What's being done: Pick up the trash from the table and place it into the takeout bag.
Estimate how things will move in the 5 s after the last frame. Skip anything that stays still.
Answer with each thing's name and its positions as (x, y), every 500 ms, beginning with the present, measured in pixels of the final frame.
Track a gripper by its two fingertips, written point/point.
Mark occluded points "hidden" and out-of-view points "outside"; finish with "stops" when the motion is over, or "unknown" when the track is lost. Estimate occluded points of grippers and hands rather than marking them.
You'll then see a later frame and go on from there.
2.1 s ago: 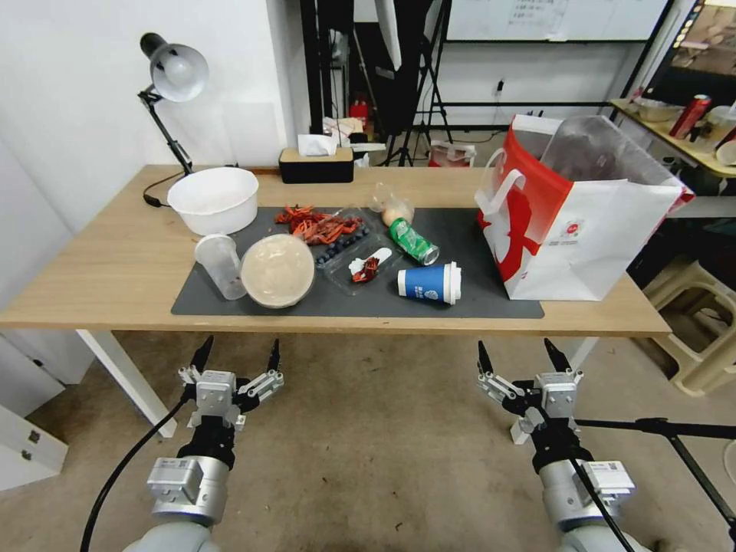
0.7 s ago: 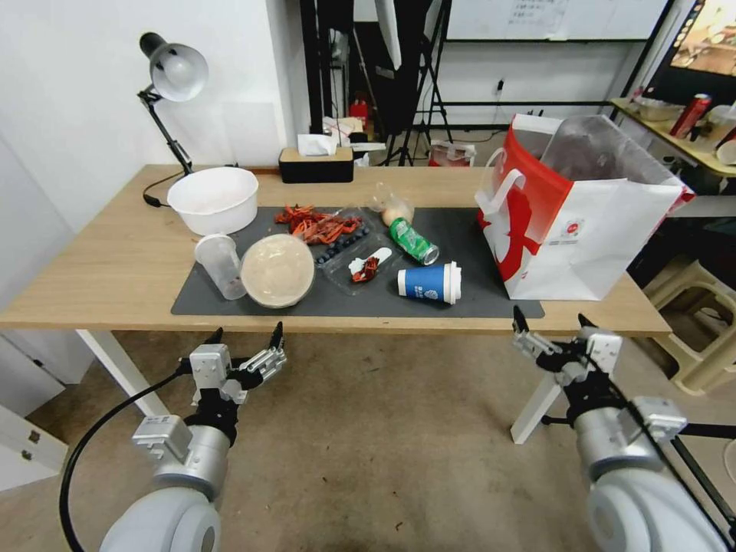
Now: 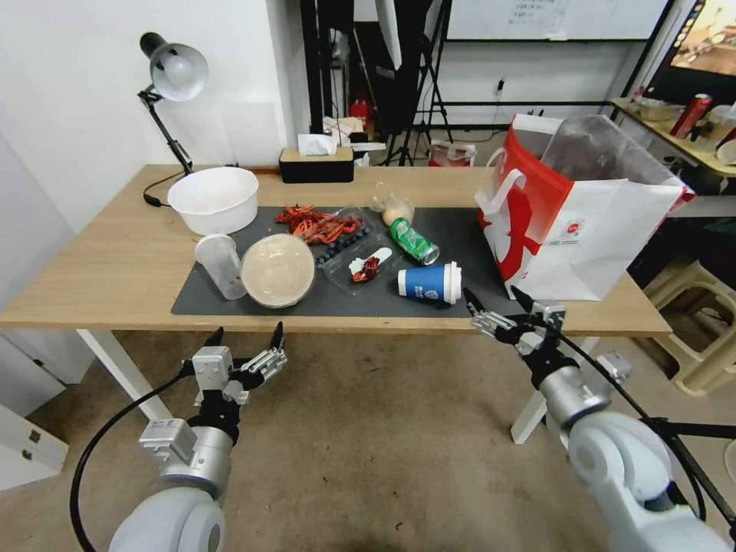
blue paper coffee cup: (430, 283) (430, 283) (430, 283) (426, 284) (422, 284) (470, 225) (584, 83) hidden hidden hidden hidden
robot's right gripper: (511, 287)/(466, 290) (489, 261)/(456, 271) (461, 266)/(432, 276) (447, 270)/(419, 280) (439, 274)/(419, 282) (451, 243)/(434, 248) (624, 87)/(595, 77) (659, 119)/(608, 108) (595, 120)/(551, 110) (546, 236)/(489, 245) (539, 301)/(482, 306)

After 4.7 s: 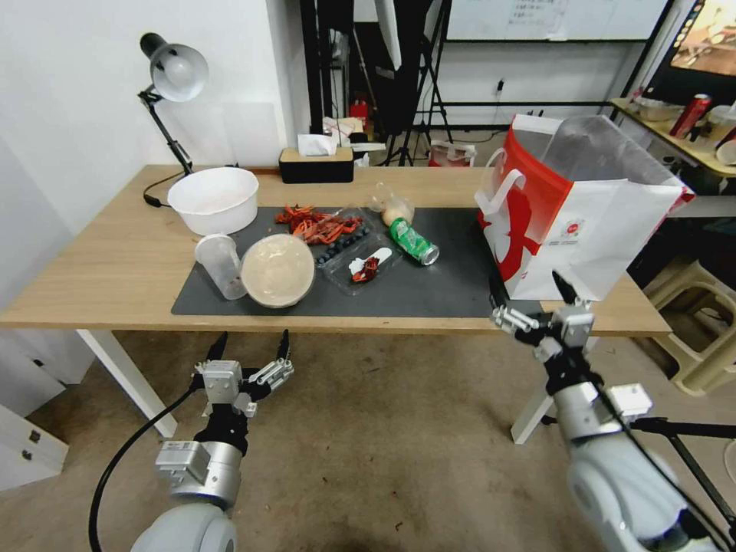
green soda can: (414, 242) (414, 242) (414, 242) (414, 242) (414, 241) (413, 227) (479, 140) (559, 127) hidden hidden hidden
robot's right gripper: (552, 268)/(492, 275) (531, 307)/(475, 312) (500, 269)/(453, 270) (463, 248)/(423, 245) (440, 249)/(411, 245) (434, 250)/(415, 247) (483, 154)/(464, 148) (623, 136)/(593, 127) (629, 138)/(579, 118) (535, 192)/(483, 195) (547, 293)/(489, 298)

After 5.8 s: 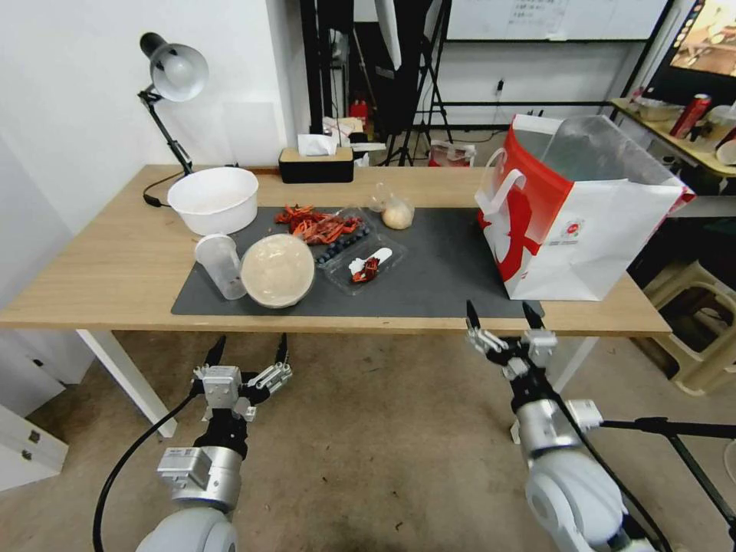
bun in clear plastic bag: (393, 208) (393, 208) (393, 208) (393, 208) (393, 208) (390, 207) (392, 198) (405, 147) (505, 101) hidden hidden
robot's right gripper: (519, 298)/(467, 297) (482, 243)/(437, 239) (453, 211)/(412, 205) (429, 202)/(391, 197) (411, 209)/(375, 207) (406, 211)/(384, 210) (399, 212)/(395, 211) (408, 162)/(407, 162) (510, 94)/(507, 94) (587, 127)/(580, 127) (621, 137)/(577, 134)

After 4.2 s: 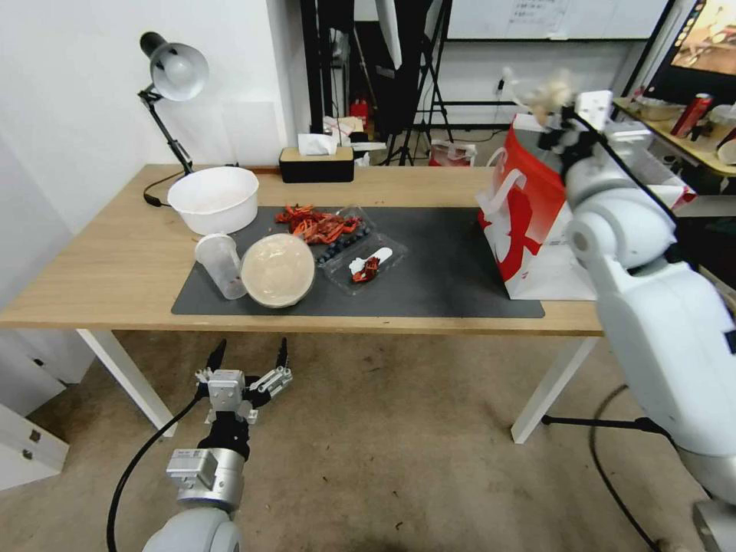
beige disposable bowl: (277, 270) (277, 270) (277, 270) (277, 270) (277, 270) (277, 270) (277, 270) (277, 270) (277, 270) (281, 270) (299, 254)
robot's left gripper: (228, 342)/(285, 340) (231, 342)/(288, 342) (232, 341)/(289, 342) (231, 341)/(289, 342) (229, 341)/(287, 340) (230, 341)/(287, 341) (231, 332)/(287, 329) (254, 314)/(294, 298) (251, 308)/(288, 292) (263, 302)/(280, 294) (272, 286)/(273, 286)
robot's right gripper: (557, 100)/(555, 100) (601, 135)/(578, 134) (636, 129)/(579, 123) (580, 132)/(526, 126) (548, 215)/(490, 218) (535, 320)/(479, 322) (530, 329)/(476, 329) (529, 330)/(474, 330) stops

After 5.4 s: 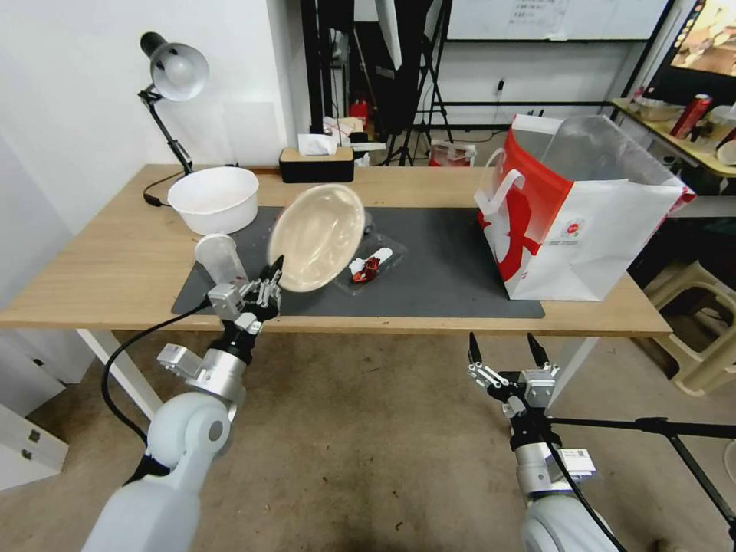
beige disposable bowl: (316, 238) (346, 210) (412, 161) (524, 116) (589, 102) (597, 114) (591, 133) (585, 151) stops
robot's left gripper: (281, 258)/(281, 258) (304, 213)/(304, 213) (365, 172)/(365, 172) (473, 120)/(473, 120) (532, 104)/(532, 105) (572, 98)/(573, 98) (566, 99)/(580, 107) (485, 87)/(525, 102) (382, 132)/(424, 140) (303, 179)/(343, 185) (263, 208)/(305, 213)

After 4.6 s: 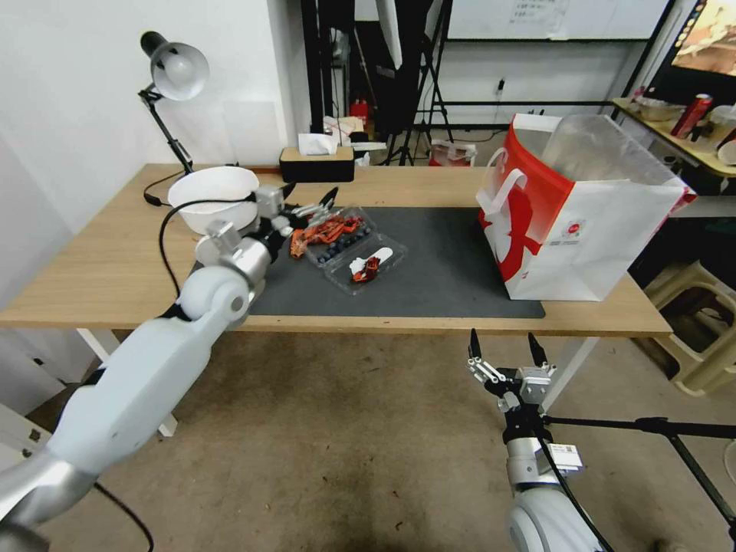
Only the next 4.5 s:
robot's left gripper: (297, 184)/(336, 190) (255, 213)/(297, 217) (218, 256)/(264, 259) (198, 288)/(246, 289) (198, 311)/(246, 312) (205, 295)/(254, 292) (207, 292)/(255, 283) (209, 278)/(254, 269) (209, 282)/(250, 273) (217, 282)/(242, 276)

